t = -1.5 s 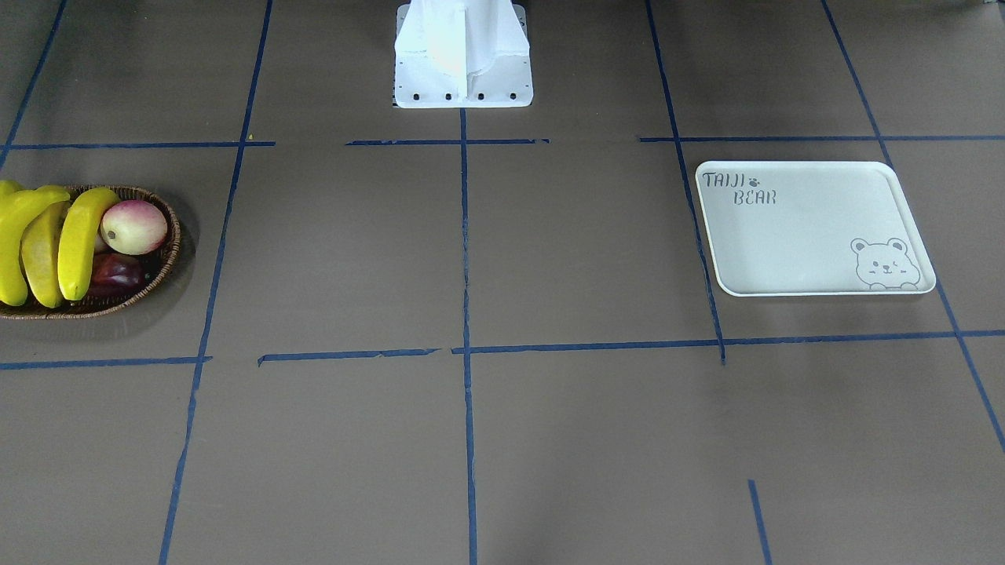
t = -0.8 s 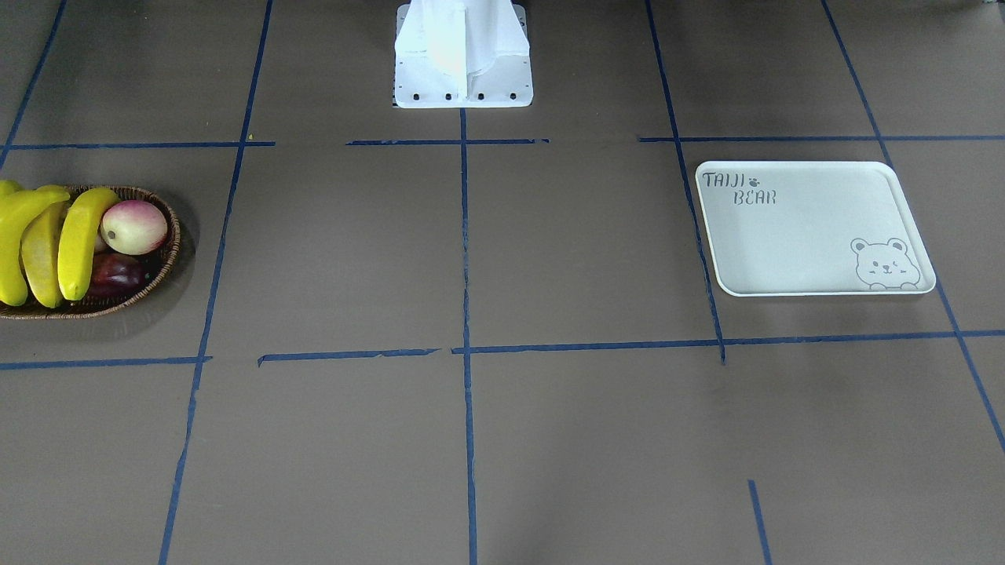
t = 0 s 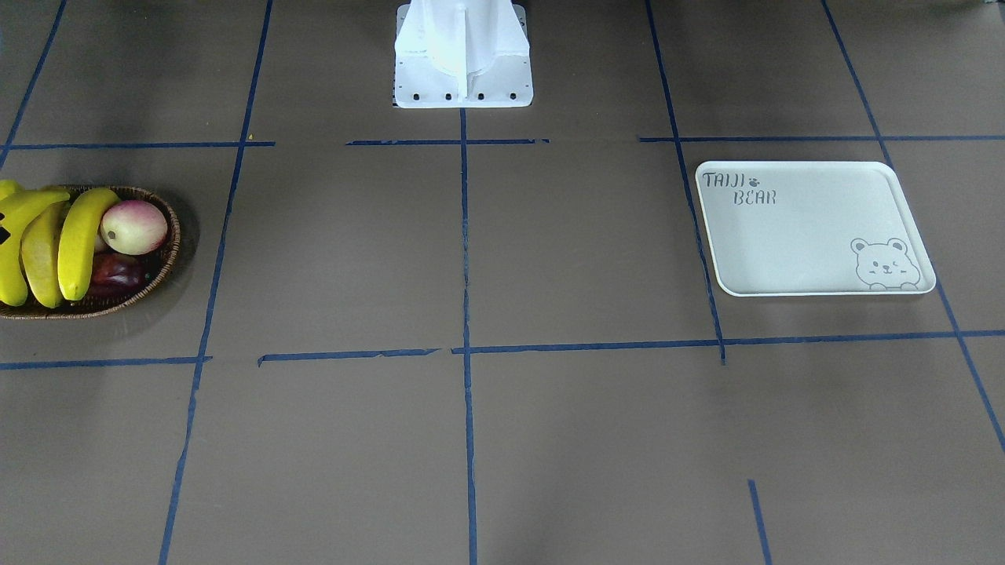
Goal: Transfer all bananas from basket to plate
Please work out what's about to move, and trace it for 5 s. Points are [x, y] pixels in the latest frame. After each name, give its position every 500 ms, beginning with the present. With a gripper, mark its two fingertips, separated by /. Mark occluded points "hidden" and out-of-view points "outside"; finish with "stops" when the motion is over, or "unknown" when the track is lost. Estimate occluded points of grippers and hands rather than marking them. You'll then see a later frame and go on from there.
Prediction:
yellow banana: [14, 239] [14, 239] [14, 240] [15, 241] [17, 244] [30, 247] [44, 251] [100, 251] [164, 250] [238, 242] [308, 229]
robot's left gripper: outside outside outside outside outside outside outside outside/[1003, 209] [970, 232]/[915, 220] [857, 221]/[814, 223] [691, 193]/[654, 211]
robot's right gripper: [6, 241]/outside [14, 233]/outside [30, 231]/outside [38, 228]/[4, 211] [36, 222]/[16, 212] [34, 209]/[11, 204] [53, 208]/[26, 210] [113, 208]/[88, 217] [159, 209]/[136, 220] [232, 199]/[211, 212] [320, 185]/[298, 198]

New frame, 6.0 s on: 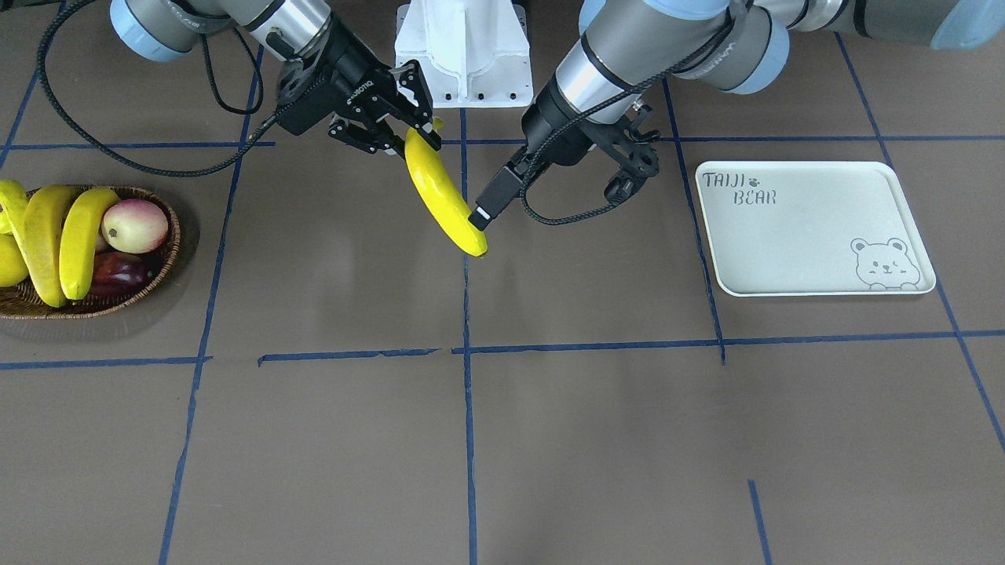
yellow banana: [440, 193] [452, 186] [461, 182] [462, 180] [466, 179] [540, 196] [668, 217] [785, 223] [868, 226] [887, 230] [900, 234]
robot's left gripper: [511, 192]/[478, 223] [490, 185]/[455, 215] [482, 184]/[448, 214] [472, 195]/[449, 216] [467, 204]/[456, 215] [507, 215]/[496, 226] [669, 249]/[659, 259] [782, 244]/[768, 252] [870, 247]/[858, 255] [919, 247]/[903, 256] [950, 228]/[919, 243]
robot's right gripper: [439, 147]/[418, 160] [454, 136]/[433, 150] [459, 131]/[438, 146] [461, 130]/[440, 144] [461, 126]/[440, 142] [433, 127]/[378, 157] [325, 175]/[262, 188] [234, 195]/[167, 211] [142, 204]/[71, 223] [135, 204]/[62, 223] [121, 202]/[48, 218]

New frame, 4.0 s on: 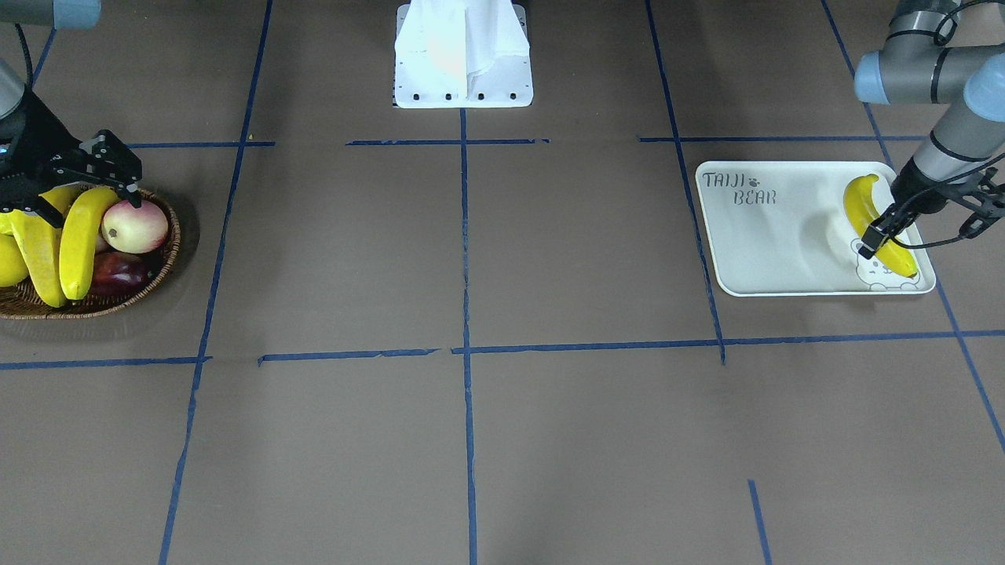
yellow banana: [875, 226] [888, 230] [901, 235] stops
yellow banana: [9, 213] [9, 213] [9, 213] [9, 213] [9, 213] [9, 213] [9, 213] [10, 222] [10, 238] [7, 260] [5, 282]
robot's left gripper: [874, 248]/[862, 256] [921, 246]/[904, 256] [950, 228]/[920, 242] [953, 227]/[924, 237] [953, 227]/[924, 236] [952, 226]/[924, 235] [952, 225]/[924, 235] [952, 225]/[923, 235] [952, 226]/[924, 235] [951, 226]/[922, 235] [938, 228]/[908, 231]
robot's right gripper: [140, 204]/[69, 223] [135, 204]/[62, 223] [117, 202]/[44, 217] [75, 189]/[4, 203] [44, 174]/outside [28, 176]/outside [42, 187]/outside [34, 193]/[3, 209] [4, 200]/outside outside [20, 217]/outside

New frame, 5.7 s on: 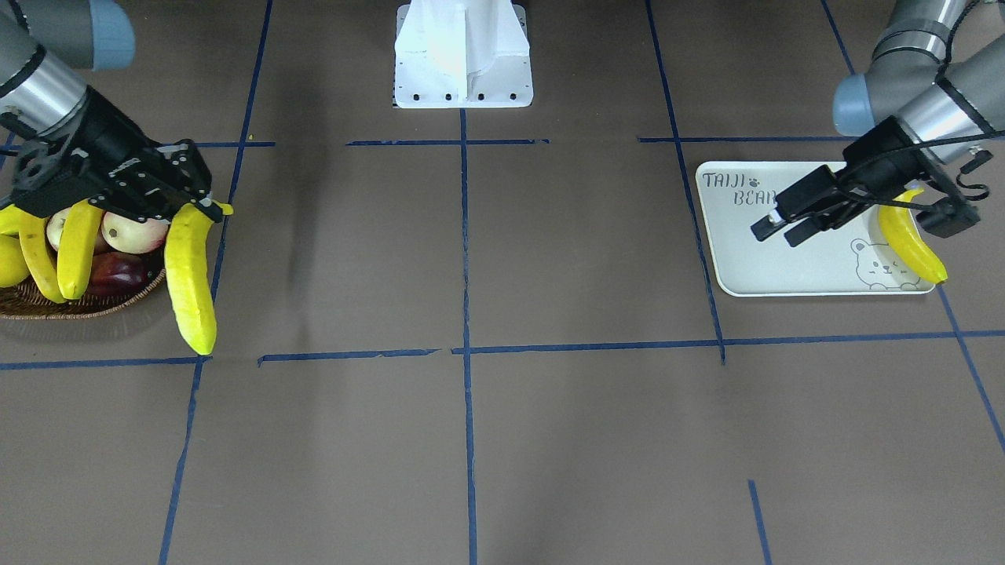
yellow banana: [188, 276] [339, 240] [434, 202] [464, 186] [477, 177] [511, 190] [551, 208] [617, 227] [736, 242] [830, 227] [859, 231]
robot's left gripper: [787, 242]/[756, 236] [661, 220]/[629, 219] [551, 195]/[513, 195] [504, 185]/[463, 187] [477, 186]/[448, 188] [472, 188]/[456, 190] [503, 207]/[488, 210] [601, 248]/[590, 254] [730, 259]/[720, 266] [829, 242]/[818, 248] [875, 246]/[863, 254]
robot's right gripper: [222, 218]/[198, 229] [368, 186]/[347, 198] [466, 146]/[447, 160] [493, 126]/[474, 141] [499, 120]/[479, 136] [499, 120]/[477, 138] [497, 107]/[449, 143] [431, 158]/[378, 181] [321, 207]/[259, 223] [270, 215]/[206, 233] [268, 217]/[204, 234]

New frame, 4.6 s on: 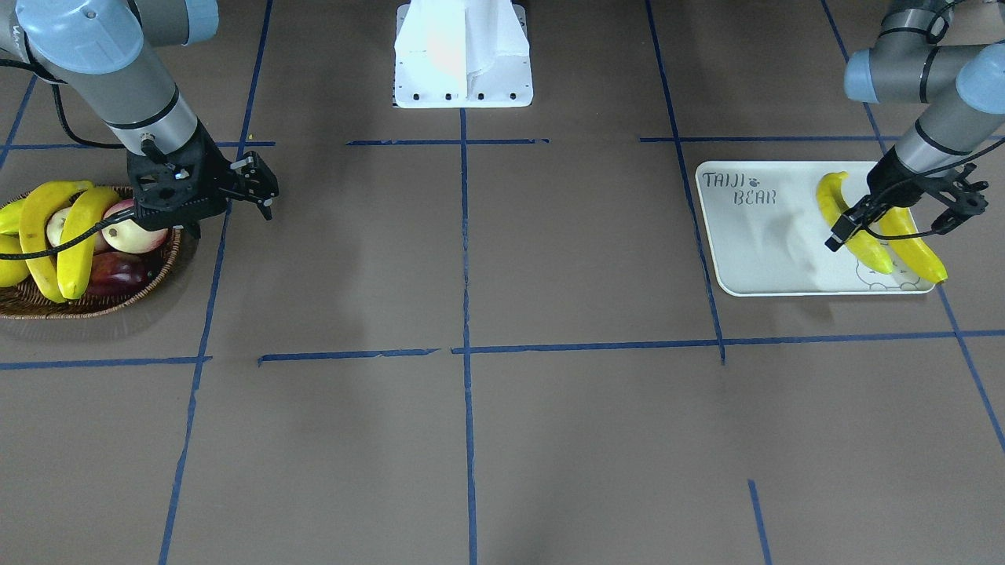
yellow banana: [848, 224] [862, 233] [876, 241] [882, 245] stops
darker yellow banana: [38, 234] [38, 234] [38, 234] [38, 234] [38, 234] [38, 234] [38, 234] [38, 236] [29, 240] [17, 243] hidden
robot's left gripper: [841, 241]/[829, 248] [884, 248]/[870, 256] [928, 240]/[893, 252] [916, 241]/[878, 246] [907, 240]/[870, 244] [906, 239]/[869, 243] [906, 239]/[869, 243] [906, 239]/[869, 243] [906, 239]/[869, 244] [902, 239]/[865, 243] [894, 239]/[856, 241]
robot's right gripper: [269, 216]/[205, 233] [268, 217]/[204, 235] [238, 221]/[173, 238] [114, 202]/[44, 220] [65, 190]/[2, 193] [52, 208]/[4, 200] [52, 211]/[11, 202] [68, 210]/[33, 204] [65, 207]/[38, 204] [7, 211]/outside outside

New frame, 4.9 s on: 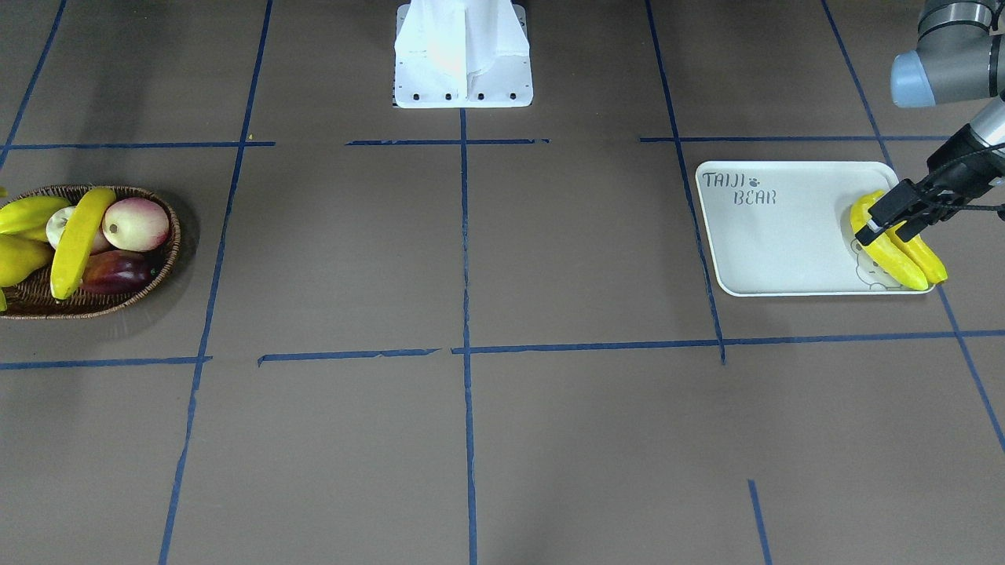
darker yellow banana: hidden hidden hidden [305, 267] [386, 244] [451, 226] [472, 218] [482, 214] [484, 212] [527, 220] [591, 233]
robot's left gripper: [898, 239]/[860, 242] [865, 246]/[825, 241] [809, 252]/[772, 247] [709, 240]/[675, 240] [623, 224]/[591, 238] [543, 218]/[509, 238] [507, 209]/[473, 230] [490, 216]/[459, 235] [481, 228]/[469, 235] [506, 239]/[495, 248] [588, 251]/[579, 259]
robot's right gripper: outside [42, 237]/[7, 246] [188, 240]/[158, 251] [307, 231]/[278, 241] [390, 212]/[361, 222] [452, 187]/[424, 197] [474, 179]/[445, 186] [477, 175]/[448, 183] [476, 174]/[445, 182] [477, 159]/[415, 176] [420, 176]/[356, 190]

